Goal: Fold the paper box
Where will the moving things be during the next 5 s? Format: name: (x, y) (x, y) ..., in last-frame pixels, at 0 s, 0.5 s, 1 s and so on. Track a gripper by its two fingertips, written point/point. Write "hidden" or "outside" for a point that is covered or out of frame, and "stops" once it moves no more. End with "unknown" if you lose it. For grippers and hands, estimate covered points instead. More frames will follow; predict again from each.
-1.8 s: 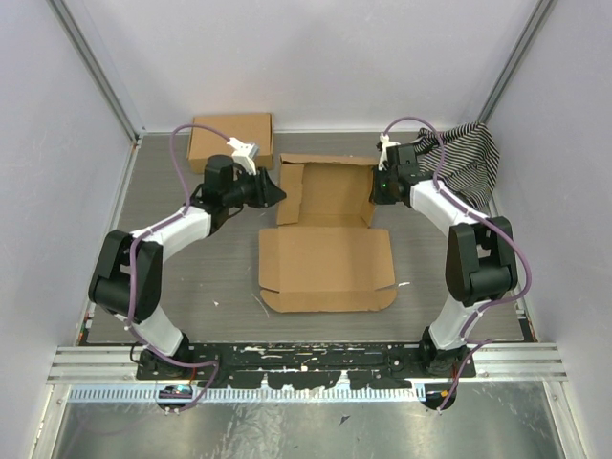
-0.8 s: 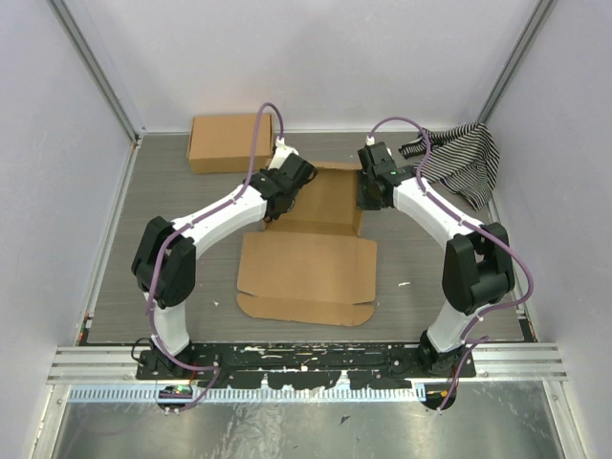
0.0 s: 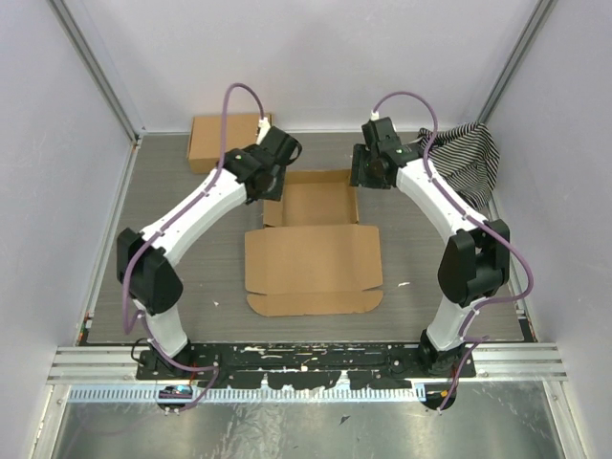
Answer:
open cardboard box with lid flaps: (314, 247) (314, 247) (314, 247) (307, 247) (296, 252) (294, 258) (294, 258) (294, 258) (283, 235) (266, 244) (258, 260)
robot's left gripper: (248, 189)/(268, 192) (250, 200)/(267, 199) (260, 197)/(275, 196) (262, 206)/(266, 206) (255, 206)/(255, 206) (241, 199)/(265, 205) (227, 195)/(254, 196) (217, 211)/(243, 212) (218, 214)/(235, 214) (220, 229)/(241, 227) (215, 241)/(236, 239)
robot's right gripper: (355, 184)/(373, 186) (359, 185)/(376, 188) (353, 191)/(369, 192) (351, 195)/(365, 196) (351, 196)/(364, 197) (348, 191)/(361, 191) (318, 169)/(331, 163) (307, 188)/(317, 181) (337, 200)/(339, 199) (312, 269)/(330, 267) (313, 241)/(331, 233)

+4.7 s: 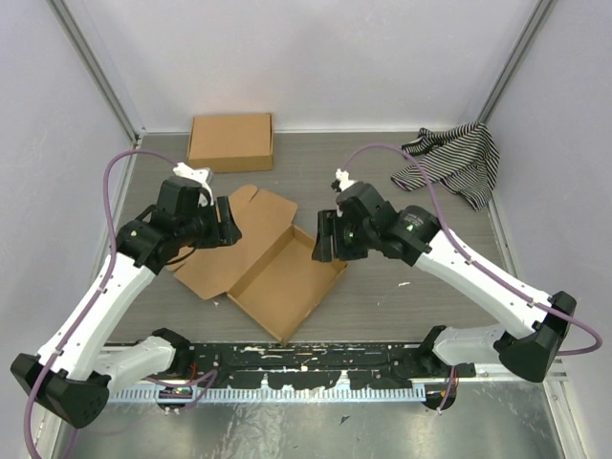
open cardboard box with lid flaps: (258, 260) (258, 260) (279, 247) (309, 237) (322, 230) (326, 222) stops
robot's left gripper: (218, 235)/(240, 233) (212, 246)/(233, 243) (203, 254)/(225, 251) (222, 230)/(250, 222) (231, 222)/(255, 212) (217, 216)/(239, 205) (242, 187)/(260, 178) (254, 199)/(270, 191) (246, 210)/(263, 203) (232, 208)/(251, 203) (221, 211)/(240, 206)
robot's right gripper: (314, 256)/(335, 254) (313, 251)/(329, 241) (327, 252)/(327, 252) (358, 270)/(359, 270) (368, 256)/(369, 256) (373, 203)/(400, 208) (375, 202)/(395, 208) (376, 215)/(397, 222) (360, 247)/(374, 249) (380, 247)/(381, 247) (370, 246)/(379, 245)

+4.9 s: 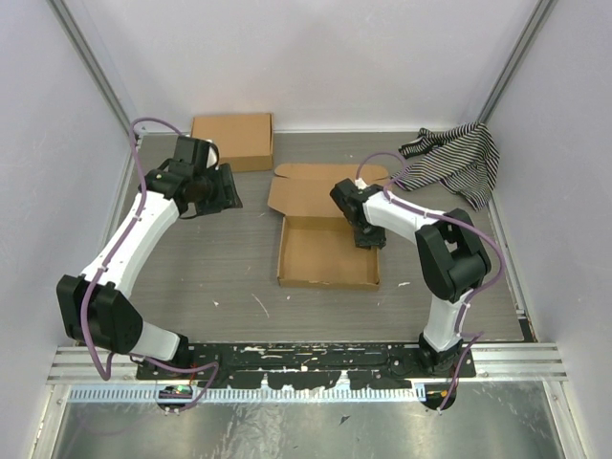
open cardboard box with lid flaps: (329, 224) (323, 221) (321, 221) (320, 221) (320, 221) (320, 226) (318, 224) (316, 212) (318, 204) (318, 204) (315, 208)
robot's left gripper: (221, 209)/(240, 204) (220, 213)/(241, 208) (234, 178)/(256, 173) (245, 193)/(264, 187) (255, 203)/(272, 197) (278, 196)/(279, 196) (267, 195)/(267, 195) (267, 187)/(267, 187) (269, 180)/(269, 180) (270, 180)/(270, 180) (254, 173)/(278, 174)
robot's right gripper: (371, 248)/(381, 247) (365, 243)/(373, 242) (375, 187)/(401, 192) (367, 197)/(386, 203) (367, 198)/(377, 201) (376, 202)/(377, 203) (373, 200)/(384, 202) (369, 185)/(382, 188) (383, 176)/(396, 179) (369, 174)/(378, 177) (370, 177)/(370, 177)

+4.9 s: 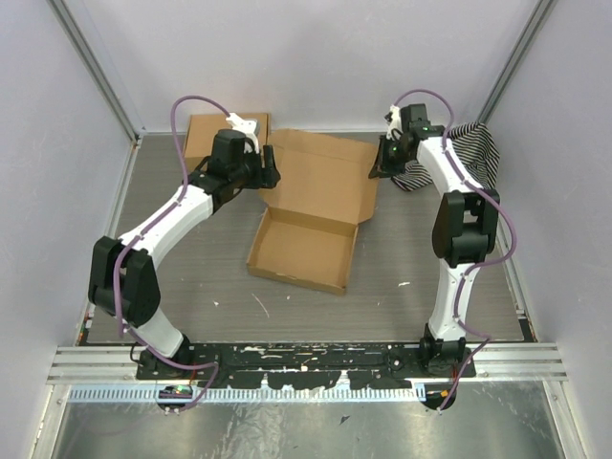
open cardboard box with lid flaps: (314, 208) (325, 204) (328, 205) (328, 207) (327, 208) (329, 209) (323, 213) (322, 197) (326, 186) (330, 178) (326, 174)
robot's left gripper: (257, 174)/(279, 175) (226, 143)/(253, 143) (245, 179)/(265, 179) (247, 175)/(267, 176) (260, 168)/(271, 169) (273, 168)/(273, 168) (269, 170)/(269, 170) (274, 154)/(274, 154) (279, 137)/(286, 138) (274, 170)/(282, 172) (259, 146)/(283, 151)
robot's right gripper: (370, 177)/(370, 177) (375, 167)/(375, 167) (378, 165)/(378, 165) (378, 164)/(378, 164) (375, 165)/(376, 165) (377, 167)/(378, 167) (375, 168)/(379, 168) (376, 160)/(376, 160) (385, 143)/(385, 143) (390, 159)/(390, 159) (384, 150)/(384, 150)

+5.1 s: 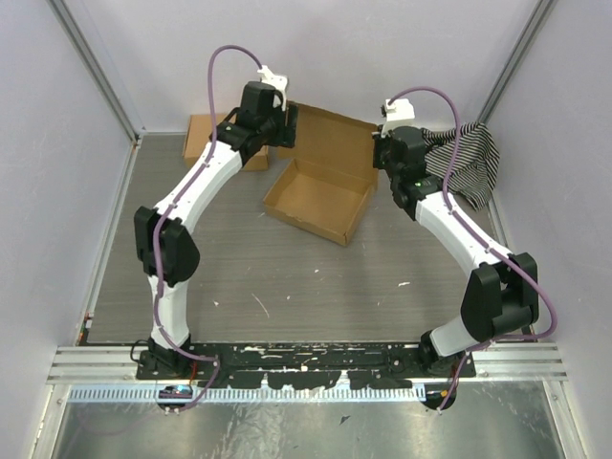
open cardboard box with lid flaps: (325, 173) (320, 171) (321, 170) (320, 170) (319, 169) (320, 172) (316, 174) (315, 172) stops
robot's left gripper: (269, 131)/(292, 135) (249, 129)/(271, 130) (270, 118)/(288, 120) (273, 121)/(286, 121) (279, 124)/(279, 124) (275, 135)/(275, 135) (265, 155)/(275, 156) (252, 125)/(272, 131) (255, 132)/(273, 139) (258, 117)/(273, 120) (273, 125)/(273, 125)

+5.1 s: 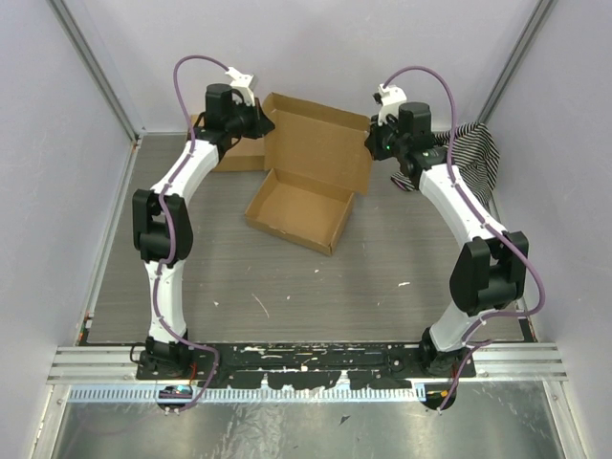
open cardboard box with lid flaps: (310, 173) (312, 163) (314, 182) (314, 179) (316, 177) (315, 191) (313, 199) (311, 209) (309, 223) stops
robot's left gripper: (272, 125)/(272, 125) (265, 122)/(265, 122) (270, 144)/(270, 144) (267, 141)/(267, 141) (269, 144)/(270, 144) (272, 159)/(272, 159) (269, 173)/(269, 173) (265, 184)/(265, 184) (260, 197)/(260, 197) stops
robot's right gripper: (367, 143)/(367, 143) (364, 144)/(366, 144) (362, 164)/(363, 164) (359, 152)/(360, 152) (361, 147)/(362, 147) (363, 172)/(364, 172) (354, 183)/(364, 183) (356, 197)/(379, 195) (380, 205)/(400, 206) (363, 215)/(373, 217) (360, 212)/(370, 214)

